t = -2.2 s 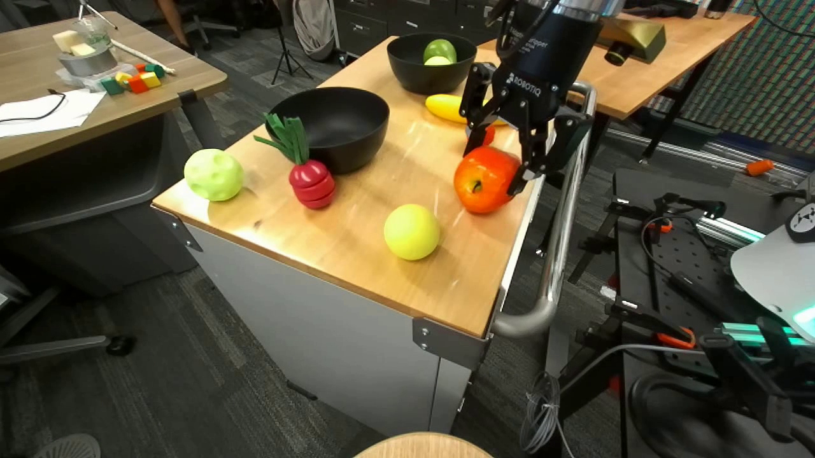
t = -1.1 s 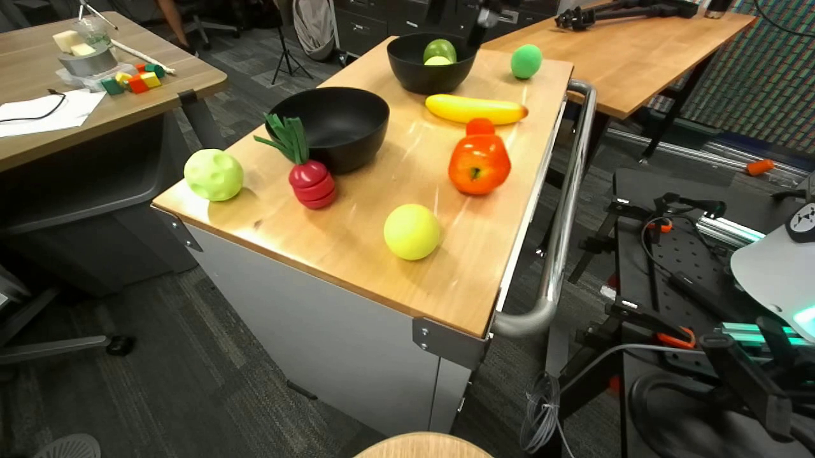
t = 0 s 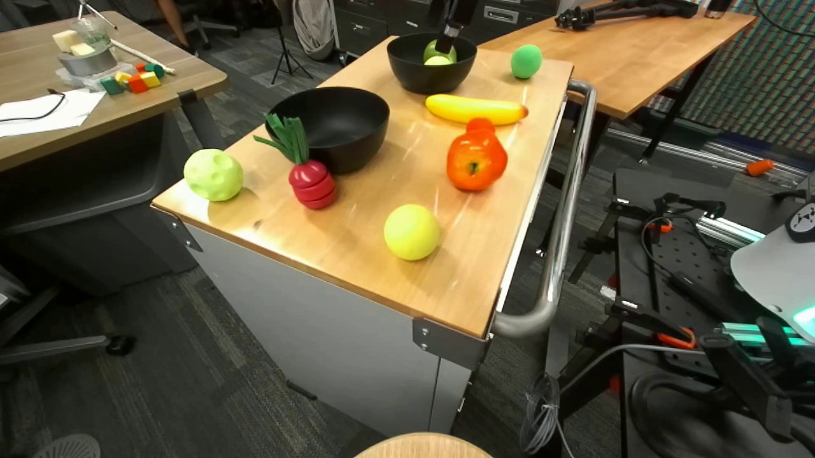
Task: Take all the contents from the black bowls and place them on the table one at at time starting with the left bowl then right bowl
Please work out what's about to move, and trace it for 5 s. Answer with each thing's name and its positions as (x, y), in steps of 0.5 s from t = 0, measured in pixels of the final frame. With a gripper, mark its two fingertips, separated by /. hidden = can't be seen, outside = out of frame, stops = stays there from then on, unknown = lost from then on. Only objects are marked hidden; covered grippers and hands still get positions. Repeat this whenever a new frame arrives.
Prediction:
yellow ball: (438, 71) (438, 71) (438, 71) (438, 71) (438, 71) (438, 71) (438, 71) (423, 69) (413, 67) stops
gripper: (430, 29)/(442, 54) outside/(438, 17) (443, 24)/(445, 39) (441, 39)/(443, 57) (436, 54)/(437, 66) (440, 60)/(440, 62) (441, 55)/(440, 62) (436, 44)/(433, 60) (432, 48)/(428, 65) (425, 38)/(427, 63) (414, 45)/(420, 72)

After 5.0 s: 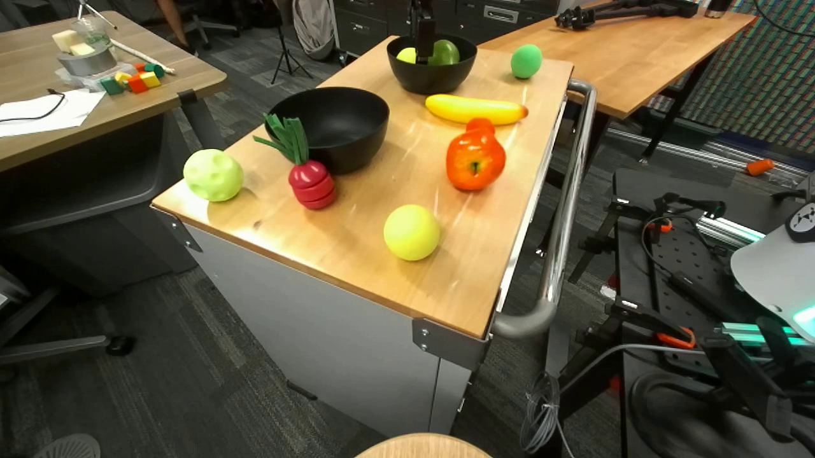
yellow ball: (411, 64) (411, 64) (402, 51) (371, 13) (372, 41) (375, 69) (398, 86) (402, 103) (379, 101) stops
gripper: (414, 45)/(420, 72) (416, 64)/(421, 82) (409, 55)/(412, 70) (376, 5)/(380, 22) (350, 35)/(357, 52) (383, 70)/(391, 86) (409, 87)/(418, 102) (418, 82)/(430, 105) (411, 3)/(427, 31) outside/(434, 16) (425, 22)/(433, 50)

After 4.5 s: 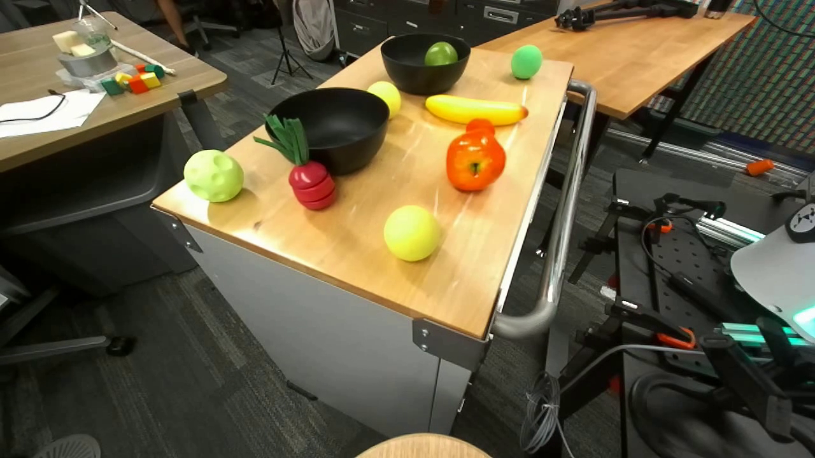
gripper: outside/(434, 14) (424, 21)/(432, 49) (433, 34)/(440, 62) (435, 49)/(442, 75) (433, 49)/(438, 68) (433, 55)/(435, 63) (428, 39)/(443, 59) (429, 22)/(464, 39) (421, 23)/(459, 39) (423, 36)/(455, 54) (428, 46)/(453, 66)

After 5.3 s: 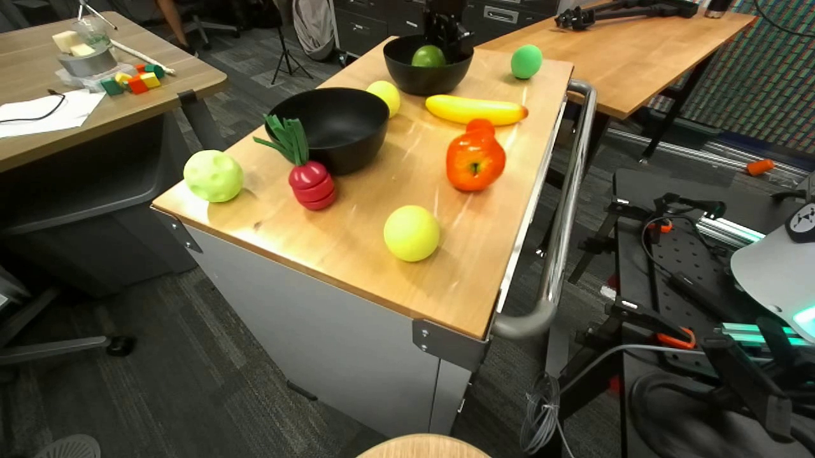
dark green avocado: (428, 62) (424, 64) (419, 61) (415, 36) (422, 1) hidden (510, 65) (507, 80) stops
gripper: (437, 68)/(453, 81) (425, 73)/(443, 88) (416, 75)/(432, 90) (410, 49)/(425, 64) outside (519, 30)/(526, 44) (513, 78)/(515, 97) (511, 85)/(516, 110) (513, 42)/(518, 71) (522, 10)/(527, 41) (521, 12)/(525, 43)

